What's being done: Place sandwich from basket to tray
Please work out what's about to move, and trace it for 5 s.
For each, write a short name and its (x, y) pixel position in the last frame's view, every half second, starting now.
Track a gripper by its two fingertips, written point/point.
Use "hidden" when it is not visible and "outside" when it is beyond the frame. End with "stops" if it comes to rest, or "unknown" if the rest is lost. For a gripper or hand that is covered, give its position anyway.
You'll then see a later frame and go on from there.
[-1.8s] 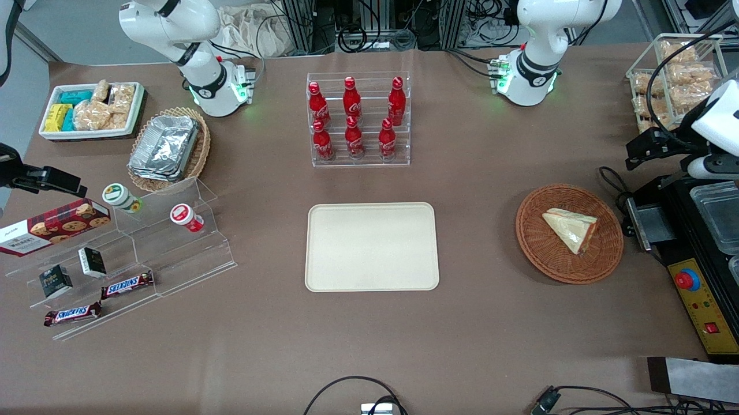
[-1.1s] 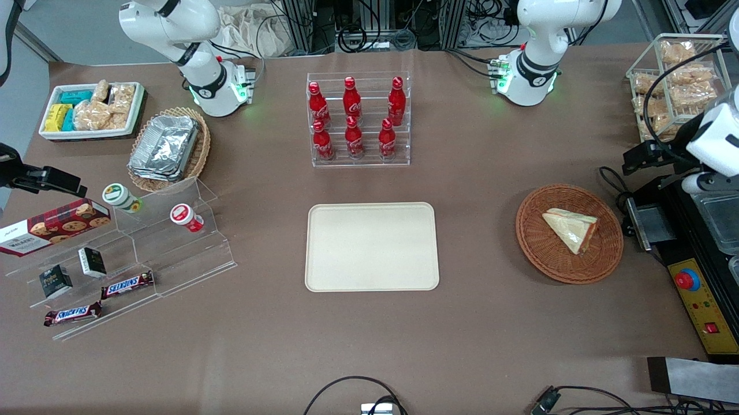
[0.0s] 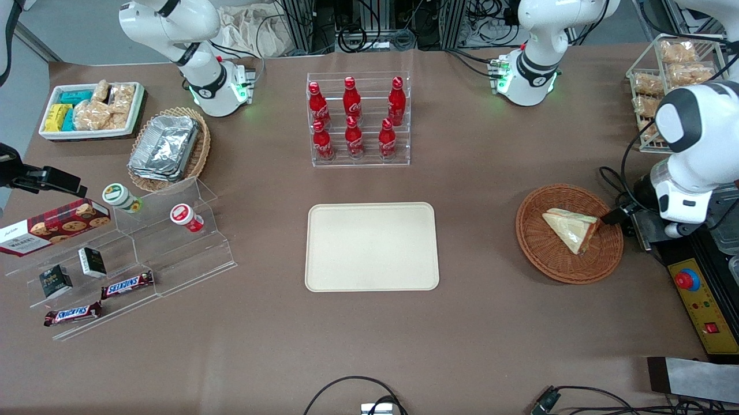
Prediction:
wrapped triangular sandwich: (573, 228) (573, 228) (573, 228) (573, 228) (570, 228) (569, 229) (573, 223) (581, 210) (557, 205) (514, 205) (476, 209)
gripper: (605, 220)/(630, 201) (591, 231)/(613, 212) (579, 239)/(600, 220) (570, 243)/(589, 224) (565, 241)/(584, 224) (567, 236)/(576, 229) (573, 228)/(581, 223) (583, 210)/(591, 209) (561, 200)/(569, 201) (511, 197)/(520, 198) (474, 201)/(483, 201)

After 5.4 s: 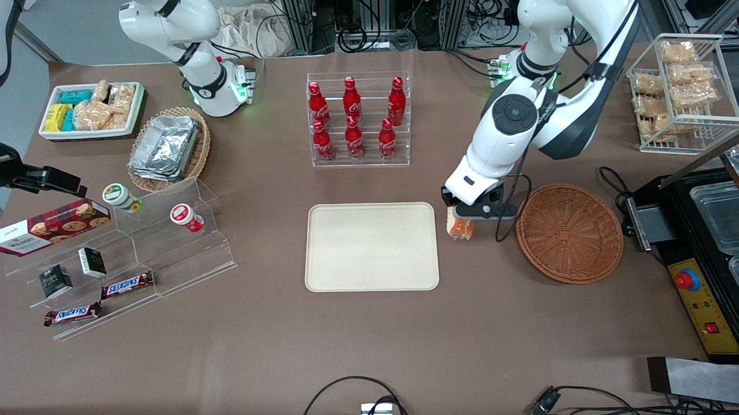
wrapped triangular sandwich: (460, 217) (439, 225) (425, 231) (416, 235) (412, 237) stops
gripper: (458, 210)/(467, 210) (436, 218)/(444, 218) (422, 226)/(432, 227) (413, 233)/(422, 234) (410, 238)/(419, 239) (404, 240)/(413, 240) (395, 240)/(423, 241) (396, 246)/(427, 246) (410, 254)/(443, 252) (440, 266)/(475, 260) (454, 269)/(489, 262)

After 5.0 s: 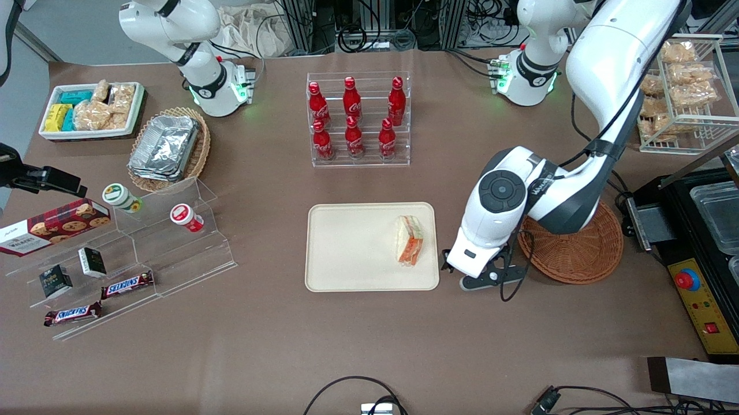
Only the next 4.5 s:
gripper: (452, 270)/(488, 262) (482, 271)/(518, 260) (530, 265)/(569, 254) (608, 228)/(656, 224) (637, 176)/(690, 177) (641, 153)/(694, 153) (640, 149)/(694, 148) (639, 149)/(691, 148) (632, 148)/(684, 149) (629, 151)/(681, 152)

